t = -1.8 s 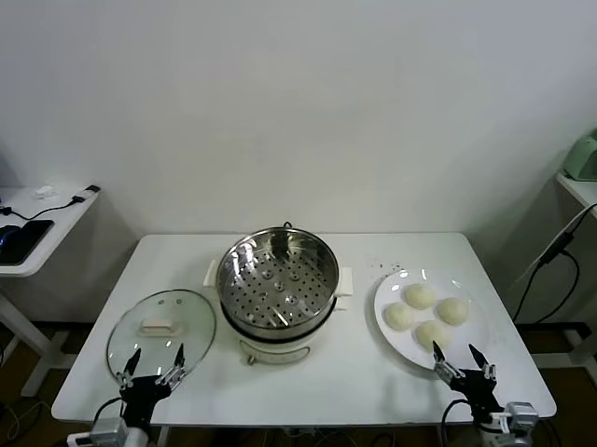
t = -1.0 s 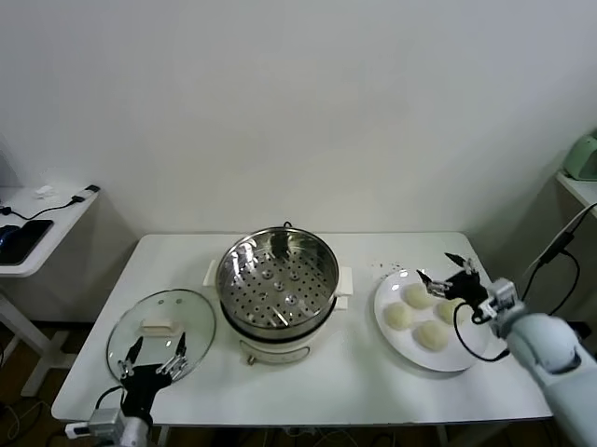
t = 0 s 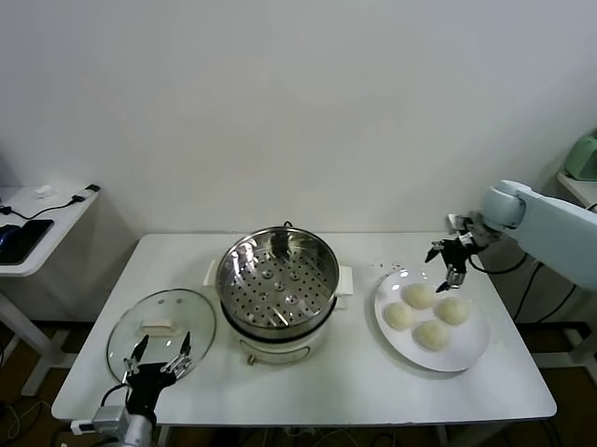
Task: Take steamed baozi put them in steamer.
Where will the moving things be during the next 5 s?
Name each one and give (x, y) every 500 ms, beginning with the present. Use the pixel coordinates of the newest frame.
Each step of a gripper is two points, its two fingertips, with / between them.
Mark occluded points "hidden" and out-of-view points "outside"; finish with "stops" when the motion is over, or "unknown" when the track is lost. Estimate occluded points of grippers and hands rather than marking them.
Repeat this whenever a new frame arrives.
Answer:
white baozi: (419, 296) (419, 296) (417, 295) (405, 274) (371, 236) (320, 250) (285, 259) stops
robot's right gripper: (430, 268)/(440, 298) (423, 279)/(430, 307) (417, 283)/(421, 306) (413, 271)/(418, 290) (336, 212)/(350, 231) (283, 247)/(307, 255) (271, 261)/(294, 263) (266, 259)/(298, 263) (295, 224)/(328, 239) (396, 245)/(414, 276) (417, 294)/(426, 326)

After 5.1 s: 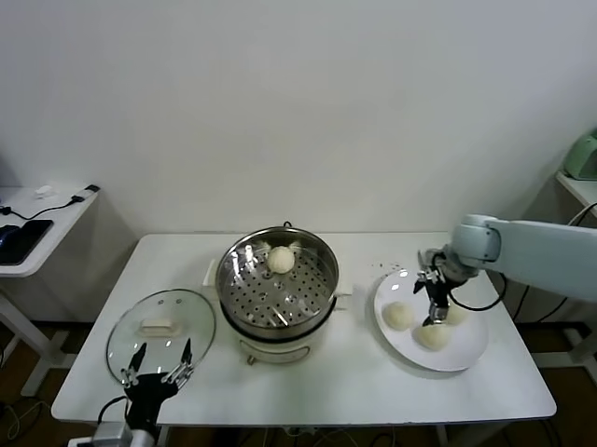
white baozi: (399, 316) (399, 316) (396, 315) (380, 270) (315, 251) (264, 273) (250, 281) stops
robot's right gripper: (415, 297)/(422, 329) (401, 301)/(406, 332) (398, 304)/(402, 327) (391, 257)/(396, 282) (303, 238)/(306, 266) (258, 263)/(260, 290) (249, 268)/(251, 294) (256, 259)/(260, 292) (343, 233)/(352, 266) (430, 281)/(441, 315) (438, 309)/(447, 343)

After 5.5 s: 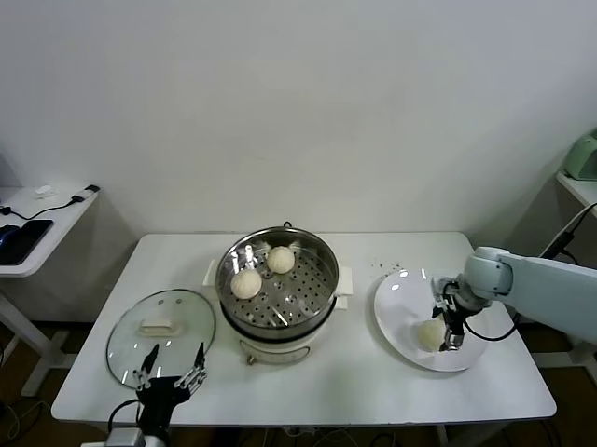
white baozi: (432, 335) (431, 334) (405, 277) (347, 257) (290, 282) (274, 309) stops
robot's right gripper: (435, 320)/(442, 353) (431, 324)/(435, 351) (417, 282)/(424, 307) (327, 230)/(346, 254) (271, 287)/(301, 297) (260, 310)/(290, 315) (253, 302)/(291, 309) (324, 240)/(358, 260) (439, 247)/(460, 277) (460, 279)/(473, 310) (454, 294)/(464, 323)

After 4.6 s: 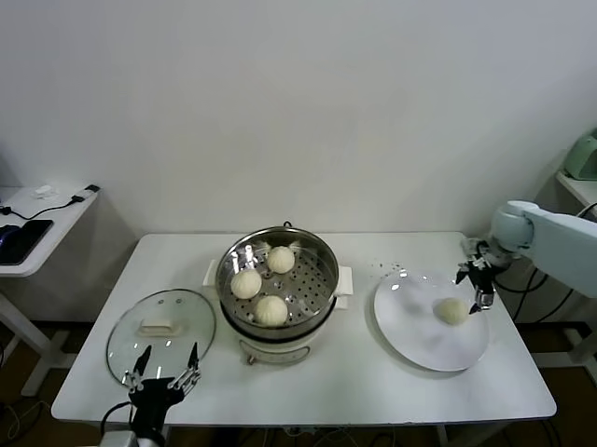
white baozi: (452, 311) (451, 310) (439, 290) (420, 248) (341, 254) (312, 265) (308, 278) (306, 285) stops
robot's left gripper: (149, 343)/(193, 339) (149, 344)/(194, 340) (149, 343)/(194, 340) (154, 339)/(198, 336) (153, 335)/(197, 332) (150, 334)/(194, 330) (148, 332)/(192, 328) (146, 331)/(190, 328) (142, 327)/(187, 323) (134, 320)/(179, 318) (115, 320)/(163, 320)
robot's right gripper: (459, 285)/(472, 316) (451, 295)/(461, 324) (450, 294)/(457, 317) (417, 240)/(424, 264) (330, 231)/(335, 257) (311, 265)/(315, 290) (304, 272)/(309, 302) (294, 234)/(295, 267) (341, 163)/(323, 192) (410, 190)/(380, 205) (438, 290)/(405, 294)

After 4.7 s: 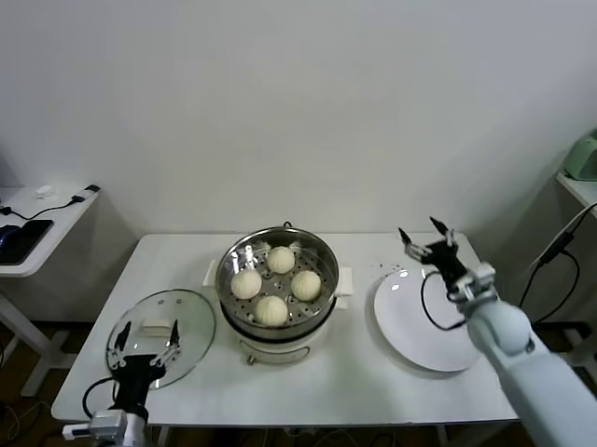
glass lid with white handle: (161, 338) (161, 338) (161, 338) (161, 338) (161, 338) (158, 336) (140, 323) (123, 311) (142, 281) (207, 274) (259, 275)
robot's left gripper: (129, 319)/(175, 317) (107, 316)/(155, 319) (128, 322)/(155, 338) (140, 315)/(155, 333) (144, 309)/(155, 327) (151, 307)/(158, 320) (153, 314)/(154, 316) (126, 296)/(127, 298) (119, 250)/(121, 252) (191, 240)/(192, 242) (253, 238)/(254, 241)
robot's right gripper: (427, 217)/(395, 229) (442, 306)/(409, 308) (446, 321)/(412, 321) (453, 324)/(418, 324) (452, 328)/(418, 327) (451, 329)/(416, 328) (447, 329)/(413, 329) (448, 328)/(413, 328) (448, 329)/(412, 329) (448, 328)/(412, 328) (454, 330)/(417, 330)

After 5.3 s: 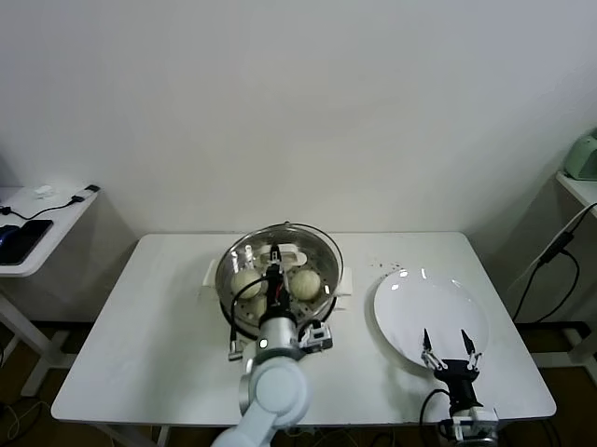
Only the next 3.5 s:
robot's left gripper: (274, 241)/(275, 243) (275, 245)/(276, 247) (274, 247)/(274, 249) (275, 247)/(277, 254) (264, 240)/(275, 263) (189, 239)/(228, 258) (148, 290)/(190, 293) (139, 321)/(179, 319)
robot's right gripper: (458, 332)/(421, 331) (459, 332)/(421, 331) (459, 332)/(422, 331) (455, 332)/(418, 331) (444, 331)/(408, 331) (442, 327)/(405, 327) (445, 330)/(409, 328) (444, 333)/(407, 331)

